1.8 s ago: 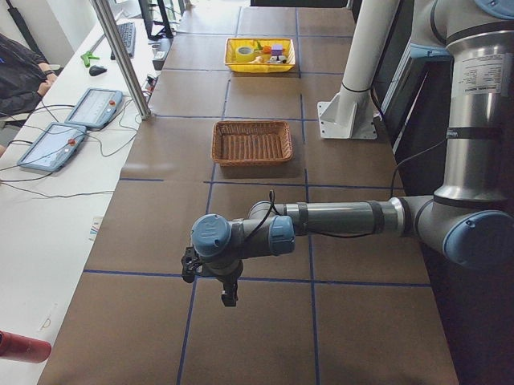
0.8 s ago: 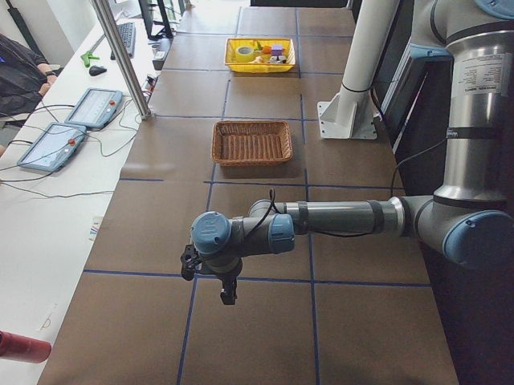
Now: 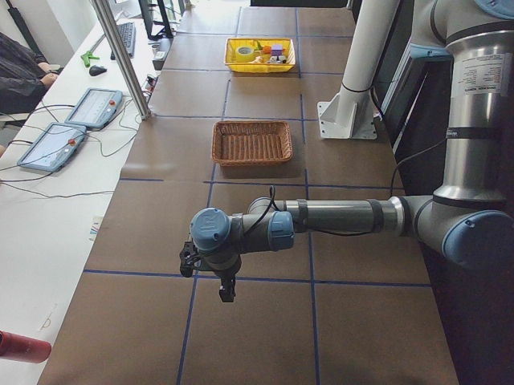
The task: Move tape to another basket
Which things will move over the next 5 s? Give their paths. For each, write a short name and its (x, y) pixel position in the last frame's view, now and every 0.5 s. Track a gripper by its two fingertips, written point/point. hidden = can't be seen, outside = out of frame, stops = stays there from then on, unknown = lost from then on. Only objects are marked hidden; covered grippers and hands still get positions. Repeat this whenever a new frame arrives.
yellow tape roll: (244, 55) (244, 55) (244, 55) (244, 55) (244, 55) (244, 55) (244, 54) (243, 53) (242, 52) (235, 40) (235, 41)
robot's left gripper: (233, 294)/(235, 264) (232, 292)/(235, 261) (230, 289)/(234, 259) (230, 288)/(234, 258) (230, 288)/(234, 258) (230, 288)/(234, 258) (230, 288)/(234, 258) (230, 286)/(234, 256) (230, 282)/(234, 252) (225, 273)/(230, 243) (209, 241)/(215, 214)
robot's right gripper: (255, 4)/outside (247, 4)/outside (245, 15)/(244, 10) (244, 36)/(244, 30) (245, 48)/(246, 41) (245, 52)/(246, 45) (245, 55)/(246, 48) (245, 55)/(245, 52) (243, 50)/(243, 49) (236, 38)/(237, 38) (234, 43)/(235, 42)

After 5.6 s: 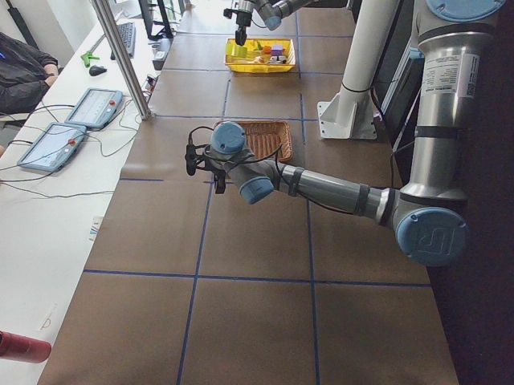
yellow tape roll: (239, 50) (251, 49) (264, 49) (277, 48) (291, 46) (297, 45) (298, 45) (299, 45) stops
robot's left gripper: (218, 189)/(217, 164) (236, 156)/(232, 132) (250, 117)/(244, 93) (272, 80)/(264, 57) (281, 66)/(272, 43) (286, 57)/(277, 36) (290, 54)/(280, 34) (293, 53)/(282, 33) (295, 52)/(285, 33) (298, 52)/(287, 33) (296, 47)/(290, 36)
robot's right gripper: (238, 55)/(239, 56) (250, 63)/(250, 64) (263, 59)/(264, 61) (282, 56)/(283, 59) (295, 56)/(296, 60) (297, 56)/(298, 59) (297, 55)/(298, 58) (299, 57)/(299, 60) (299, 60)/(300, 63) stops

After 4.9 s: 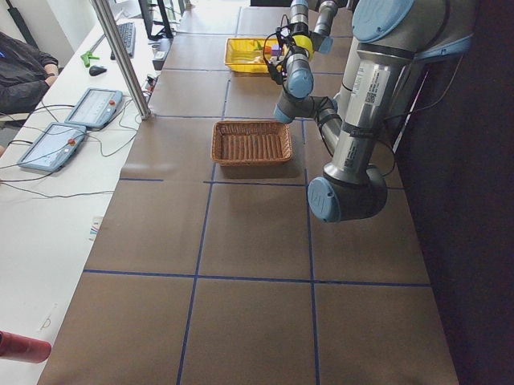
yellow tape roll: (300, 48) (296, 52) (291, 56) (285, 63) (274, 85) (264, 107) (254, 128) (253, 134) (251, 139) stops
robot's left gripper: (297, 49)/(289, 35) (294, 42)/(294, 42) (294, 41)/(294, 41) (278, 53)/(278, 52) (269, 76)/(269, 76) (261, 101)/(261, 101) (254, 122)/(254, 122) (253, 130)/(253, 130) (251, 139)/(252, 125) (244, 141)/(248, 125) (225, 174)/(231, 155)
robot's right gripper: (298, 60)/(299, 65) (298, 52)/(301, 69) (297, 51)/(301, 68) (281, 51)/(284, 66) (254, 58)/(256, 64) (243, 59)/(244, 54) (241, 45)/(240, 36) (240, 33)/(238, 24) (239, 31)/(237, 22) (240, 27)/(237, 19) (245, 15)/(242, 8)

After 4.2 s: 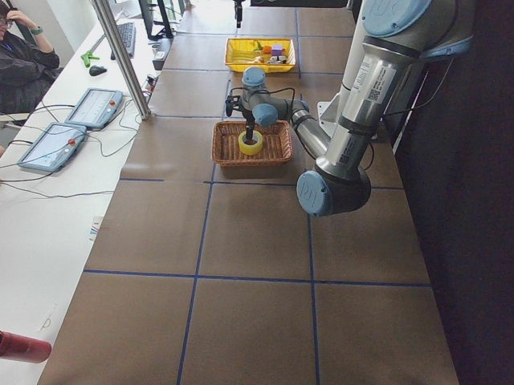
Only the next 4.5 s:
robot's left gripper: (250, 139)/(252, 123) (235, 152)/(240, 135) (222, 196)/(228, 175) (228, 243)/(235, 218) (232, 276)/(240, 248) (235, 286)/(241, 257) stops
robot's right gripper: (239, 30)/(237, 21) (241, 21)/(239, 14) (248, 10)/(244, 4) (251, 6)/(249, 1) (251, 5)/(250, 0) (254, 4)/outside stops

